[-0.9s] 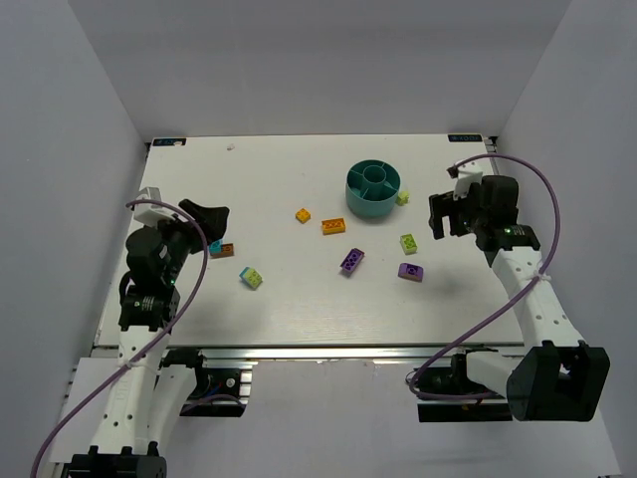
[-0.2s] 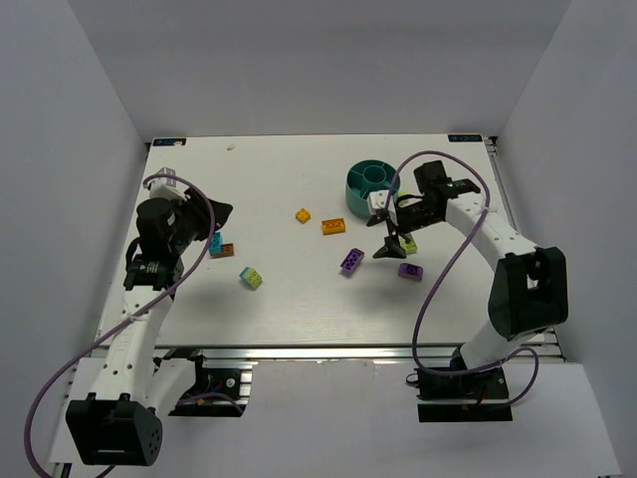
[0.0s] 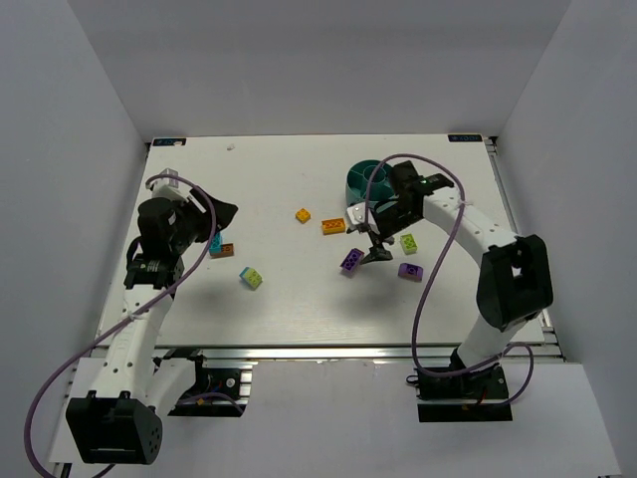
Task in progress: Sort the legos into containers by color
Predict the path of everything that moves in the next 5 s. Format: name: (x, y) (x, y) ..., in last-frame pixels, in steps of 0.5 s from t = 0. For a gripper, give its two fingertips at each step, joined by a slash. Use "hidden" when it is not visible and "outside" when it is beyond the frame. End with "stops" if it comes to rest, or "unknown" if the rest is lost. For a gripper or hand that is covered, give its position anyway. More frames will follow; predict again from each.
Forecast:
purple lego brick: (352, 261) (352, 261) (352, 261) (350, 259) (339, 226) (336, 194) (331, 181) (327, 170) stops
brown flat lego plate: hidden hidden hidden hidden (335, 223) (334, 205) (329, 191) (324, 179) stops
robot's left gripper: (219, 216)/(236, 206) (218, 225)/(233, 215) (218, 226)/(234, 215) (222, 224)/(236, 213) (267, 221)/(281, 216) (286, 203)/(299, 202) (305, 191)/(316, 190) (316, 190)/(326, 189) (322, 189)/(330, 188) (326, 187)/(330, 187) (327, 186)/(330, 185)
robot's right gripper: (359, 263)/(348, 234) (365, 267)/(350, 247) (358, 270)/(344, 255) (353, 265)/(346, 257) (331, 239)/(331, 231) (331, 192)/(334, 192) (327, 174)/(330, 177) (327, 169)/(329, 172) stops

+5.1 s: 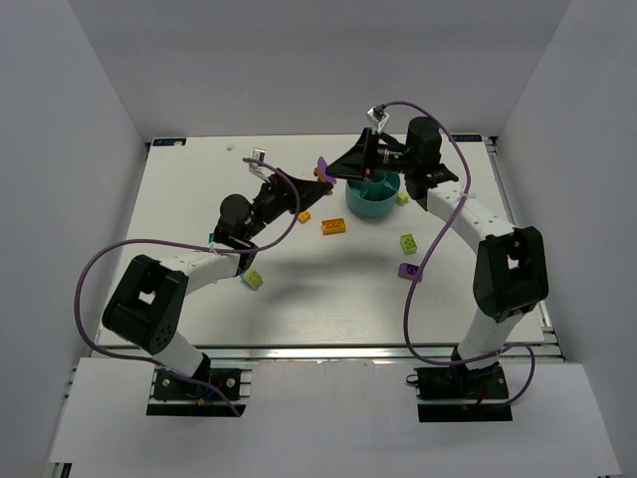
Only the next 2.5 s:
purple lego brick: (325, 170) (327, 169) (349, 162) (366, 161) (380, 166) (392, 171)
brown flat lego plate: (322, 180) (323, 180) (310, 179) (302, 181) (298, 185) (295, 188)
robot's left gripper: (327, 186)/(332, 184) (329, 186)/(331, 185) (317, 185)/(319, 184) (302, 191)/(307, 190) (297, 194)/(303, 193) (297, 195)/(302, 194)
robot's right gripper: (326, 169)/(328, 172) (326, 169)/(328, 171) (351, 158)/(353, 160) (389, 153)/(396, 151) (397, 171)/(405, 170) (391, 173)/(399, 173)

